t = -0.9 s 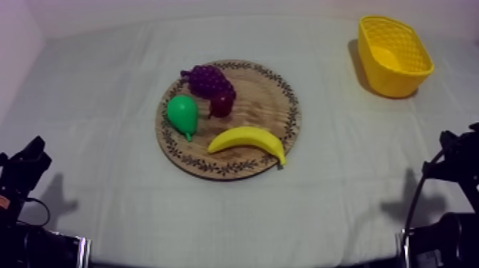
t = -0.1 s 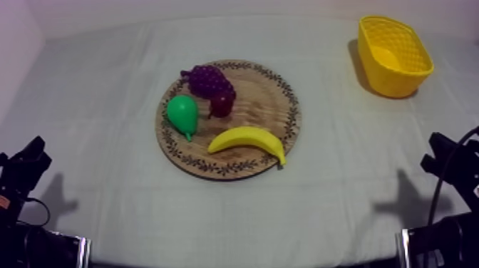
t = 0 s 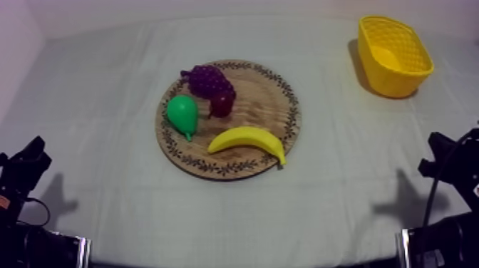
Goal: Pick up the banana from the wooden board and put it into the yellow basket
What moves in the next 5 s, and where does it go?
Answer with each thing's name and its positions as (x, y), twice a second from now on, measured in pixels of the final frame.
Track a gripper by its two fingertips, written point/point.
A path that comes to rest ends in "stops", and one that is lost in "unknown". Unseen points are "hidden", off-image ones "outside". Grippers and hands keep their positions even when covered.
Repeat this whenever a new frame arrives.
robot's right gripper: (432, 137)/(433, 137) (423, 101)/(423, 100) (352, 73)/(353, 72) (284, 115)/(284, 114) (275, 153)/(279, 86) (270, 162)/(277, 94) (250, 165)/(258, 106) (243, 164)/(252, 115) (240, 157)/(250, 114) (241, 146)/(248, 120) (244, 142)/(248, 125)

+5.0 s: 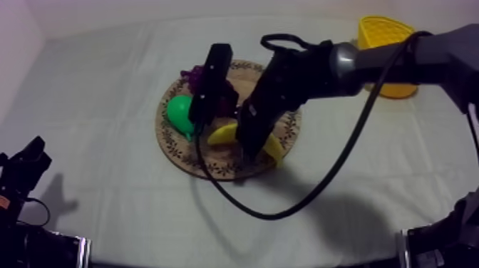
yellow banana: (249, 139) (268, 81) (314, 15) (365, 17) (396, 29) (398, 39) (399, 46) (398, 55) (399, 63) (395, 61) (392, 61)
robot's right gripper: (244, 142)/(248, 125) (258, 90)/(265, 75) (304, 23)/(316, 14) (370, 8)/(382, 4) (391, 25)/(402, 22) (386, 39)/(397, 37) (387, 37)/(401, 35) (395, 36)/(402, 36) (418, 42)/(419, 42) (433, 80)/(434, 80) (432, 135)/(433, 135)

